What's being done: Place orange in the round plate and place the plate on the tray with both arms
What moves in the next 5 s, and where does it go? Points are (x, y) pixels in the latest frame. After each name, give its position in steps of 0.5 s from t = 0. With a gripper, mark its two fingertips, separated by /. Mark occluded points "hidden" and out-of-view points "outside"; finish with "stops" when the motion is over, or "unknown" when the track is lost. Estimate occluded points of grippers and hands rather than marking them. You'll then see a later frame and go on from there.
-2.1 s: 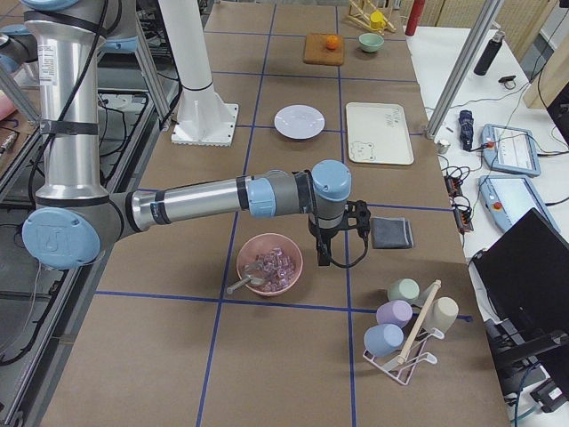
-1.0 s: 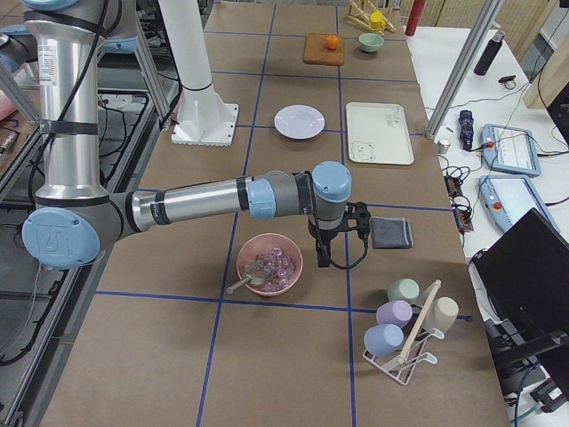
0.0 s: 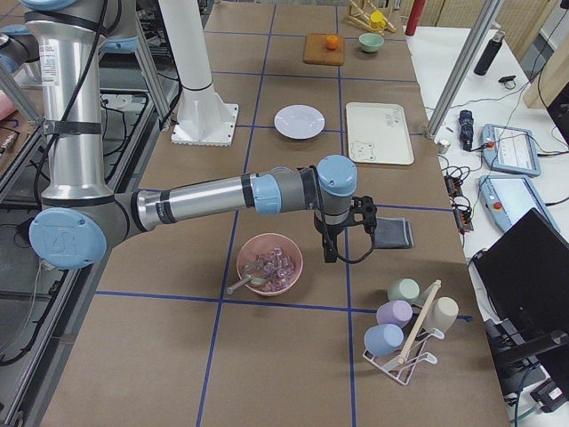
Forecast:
orange: (332, 42) (332, 42) (332, 42) (332, 42) (332, 42) (332, 41) (333, 40) (338, 42) (345, 46) (334, 68) (321, 91)
robot's left gripper: outside (331, 16)/(330, 25) (333, 27)/(332, 36) (334, 33)/(333, 42) (333, 37)/(331, 46) (332, 39)/(330, 48) (333, 40)/(331, 47) (340, 32)/(340, 38) (344, 42)/(346, 49) (326, 78)/(330, 85) (310, 102)/(313, 110)

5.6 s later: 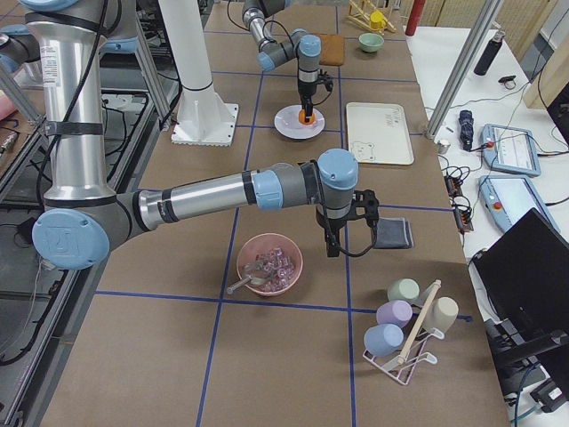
robot's left gripper: (305, 115)/(307, 123) (303, 112)/(306, 122) (303, 97)/(306, 106) (319, 75)/(323, 83) (329, 59)/(334, 66) (335, 51)/(339, 58) (335, 50)/(340, 57) (336, 49)/(340, 56) (341, 39)/(343, 48) stops
robot's right gripper: (328, 223)/(331, 252) (328, 222)/(332, 251) (328, 214)/(332, 244) (333, 180)/(334, 206) (321, 156)/(316, 179) (299, 137)/(293, 158) (294, 125)/(290, 144) (294, 123)/(290, 143) (294, 124)/(290, 144) (295, 125)/(292, 145) (297, 121)/(294, 141)

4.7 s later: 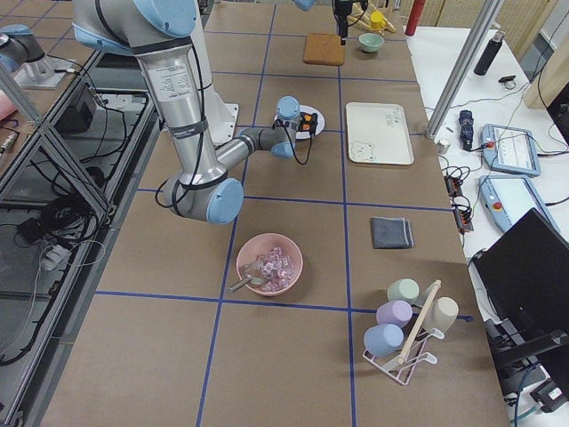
orange: (304, 120) (304, 120) (304, 120) (304, 120) (304, 119) (305, 114) (306, 110) (306, 108) (307, 106) stops
round white plate: (300, 122) (300, 122) (300, 122) (300, 122) (300, 120) (301, 117) (301, 113) (301, 112) (301, 111) stops
robot's right gripper: (295, 124)/(293, 143) (297, 121)/(295, 141) (297, 122)/(295, 142) (297, 120)/(295, 139) (296, 118)/(294, 137) (297, 122)/(295, 133) (296, 124)/(296, 129) (297, 123)/(296, 126) (297, 119)/(297, 122) (298, 111)/(297, 112) (300, 106)/(300, 107)

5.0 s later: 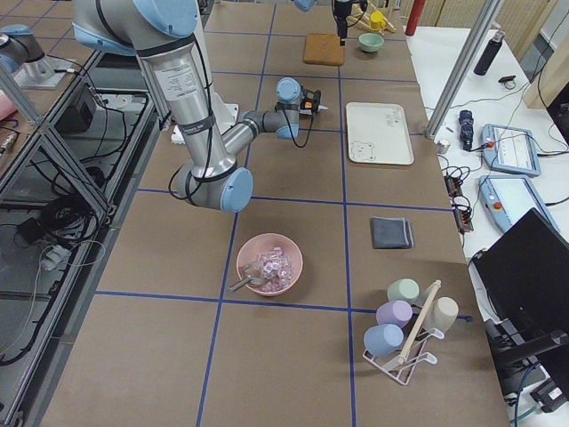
orange: (308, 102) (310, 97) (316, 93) (330, 93) (353, 97) (373, 103) (389, 109) (387, 114) (385, 120) stops
round white plate: (303, 108) (306, 103) (313, 99) (328, 97) (352, 100) (371, 105) (387, 110) (384, 117) (381, 123) (379, 126) (378, 127)
robot's right gripper: (300, 106)/(300, 107) (304, 99)/(303, 100) (306, 97)/(306, 98) (320, 96)/(320, 98) (341, 100)/(340, 101) (364, 104)/(364, 105) (374, 107)/(373, 108) (373, 115)/(372, 116) (369, 119)/(369, 120) (368, 120)/(367, 122) (370, 116)/(360, 131)

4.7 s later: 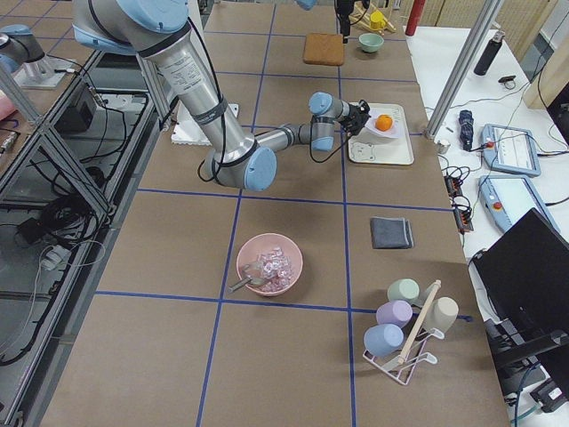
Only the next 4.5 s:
robot's left gripper: (342, 36)/(345, 45) (343, 36)/(345, 45) (343, 34)/(346, 43) (348, 24)/(349, 33) outside/(353, 10) outside outside outside outside outside
robot's right gripper: (369, 118)/(365, 125) (370, 116)/(359, 134) (371, 121)/(361, 140) (375, 148)/(370, 169) (383, 191)/(384, 215) (374, 219)/(377, 246) (349, 238)/(354, 268) (329, 263)/(333, 296) (319, 280)/(322, 313) (320, 280)/(323, 313)

